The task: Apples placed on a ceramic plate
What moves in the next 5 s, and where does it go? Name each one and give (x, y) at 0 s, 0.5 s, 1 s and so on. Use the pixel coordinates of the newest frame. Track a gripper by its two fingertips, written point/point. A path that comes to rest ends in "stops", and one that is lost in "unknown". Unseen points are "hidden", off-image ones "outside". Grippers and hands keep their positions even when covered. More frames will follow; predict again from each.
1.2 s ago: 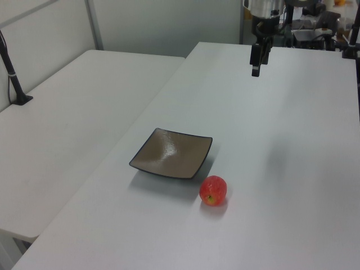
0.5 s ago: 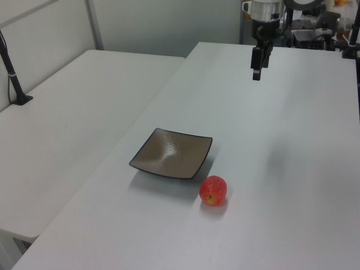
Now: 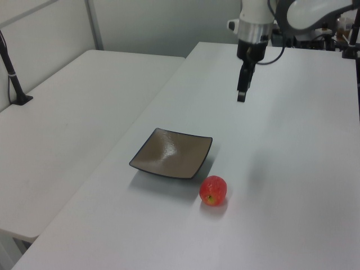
red apple: (213, 191) (213, 191) (213, 191) (213, 191) (213, 191) (213, 191) (213, 192) (208, 184) (196, 164) (181, 146) (173, 155)
gripper: (246, 88)/(241, 101) (225, 121)/(217, 136) (219, 154)/(210, 171) (219, 168)/(211, 187) (214, 173)/(205, 193) (215, 175)/(206, 196) (215, 178)/(207, 198) (211, 178)/(205, 194) (201, 155)/(193, 169) (187, 132)/(178, 143) (189, 136)/(178, 151)

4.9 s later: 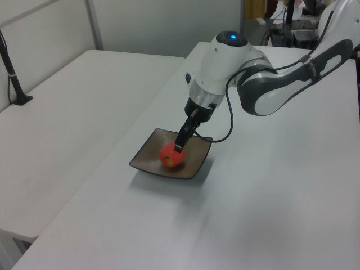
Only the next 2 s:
gripper: (189, 136)/(178, 150) (194, 131)/(183, 146) (229, 103)/(224, 122) (254, 58)/(249, 72) (265, 49)/(256, 59)

